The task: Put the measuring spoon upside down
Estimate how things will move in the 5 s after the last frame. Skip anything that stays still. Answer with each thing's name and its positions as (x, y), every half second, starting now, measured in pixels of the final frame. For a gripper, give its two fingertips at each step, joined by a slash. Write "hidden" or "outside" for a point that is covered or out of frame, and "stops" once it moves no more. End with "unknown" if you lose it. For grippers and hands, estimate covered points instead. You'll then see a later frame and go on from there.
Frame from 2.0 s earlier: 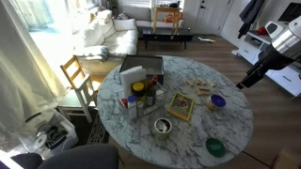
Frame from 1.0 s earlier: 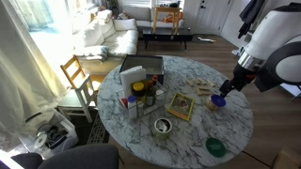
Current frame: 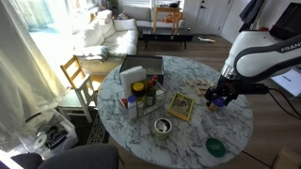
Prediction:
translucent plastic measuring spoon: (198, 123) (198, 123) (198, 123) (198, 123) (198, 123) (198, 123) (198, 123) (197, 124) (196, 125) (193, 127) (190, 127)
gripper: (224, 105)/(209, 106) (221, 109)/(205, 108) (216, 115)/(200, 110) (210, 120)/(194, 113) (200, 117)/(185, 108) (196, 120)/(182, 111) (194, 121)/(180, 113) (192, 124)/(177, 117) (188, 125)/(173, 118) (186, 125)/(171, 119) (185, 125)/(170, 119)

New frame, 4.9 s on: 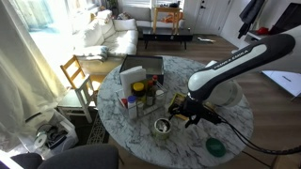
gripper: (185, 127)/(170, 120) (187, 115)/(172, 107) (188, 114)/(174, 105) (196, 114)/(182, 106) (203, 121)/(188, 112) (198, 125)/(185, 115) (197, 125)/(184, 114) (196, 126)/(187, 118) (192, 124)/(190, 122) (195, 126)/(187, 118) (198, 129)/(186, 117)

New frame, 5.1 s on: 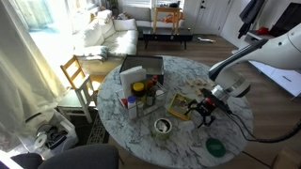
translucent plastic measuring spoon: (189, 128) (189, 128) (187, 127) (187, 124) (190, 122) (195, 122) (198, 122) (201, 122) (204, 122) stops
gripper: (198, 129)/(186, 117) (196, 130)/(185, 118) (193, 129)/(186, 122) (192, 127)/(186, 121) (193, 121)/(186, 115) (199, 123)/(191, 119) (209, 118)/(200, 115) (209, 119)/(199, 114) (212, 116)/(196, 109) (212, 108)/(195, 103) (220, 101)/(203, 101)

